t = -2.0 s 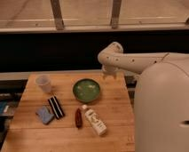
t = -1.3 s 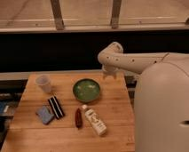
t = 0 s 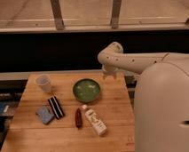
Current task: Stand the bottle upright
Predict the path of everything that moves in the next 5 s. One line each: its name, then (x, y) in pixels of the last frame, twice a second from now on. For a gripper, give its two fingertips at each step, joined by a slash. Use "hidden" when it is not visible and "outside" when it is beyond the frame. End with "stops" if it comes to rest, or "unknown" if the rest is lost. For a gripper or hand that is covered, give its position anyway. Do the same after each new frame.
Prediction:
robot's right gripper: (103, 78)/(114, 77) (103, 78)/(114, 77) (101, 79)/(113, 78) (100, 80)/(115, 79) (99, 84)/(114, 82) (92, 92)/(107, 88) (87, 98)/(101, 92) (85, 100)/(98, 93) (84, 104)/(97, 97) (84, 107)/(97, 99) (82, 109)/(96, 102)

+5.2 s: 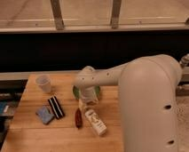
white labeled bottle: (95, 121) (95, 121) (95, 121) (95, 121) (95, 121) (95, 121) (95, 121) (95, 120) (98, 112) (101, 103) (102, 100)
robot's right gripper: (81, 110)/(95, 103) (80, 111)/(94, 105) (81, 113)/(95, 106) (81, 113)/(95, 107) (81, 113)/(94, 106) (81, 113)/(94, 106) (85, 111)/(89, 109) (87, 108)/(88, 107) (91, 98)/(92, 97) (95, 89)/(96, 88) (98, 86)/(99, 85)

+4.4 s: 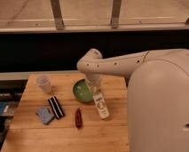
white labeled bottle: (100, 104) (102, 101) (103, 97) (104, 96) (105, 96) (105, 91) (105, 84) (107, 82) (109, 83) (109, 85) (110, 86)
robot's right gripper: (94, 90)/(95, 89) (98, 86)/(99, 86) (99, 83)/(100, 82) (99, 81)/(100, 81) (101, 81)/(102, 81) (101, 76)/(102, 76) (100, 69)/(101, 69) (104, 67)/(105, 67) (106, 70)/(107, 69) (107, 72)/(108, 72) (105, 73)/(109, 73)

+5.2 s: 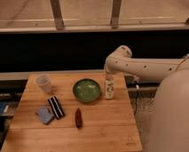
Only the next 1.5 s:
robot's right gripper: (103, 74)/(112, 73) (101, 76)/(115, 74) stops

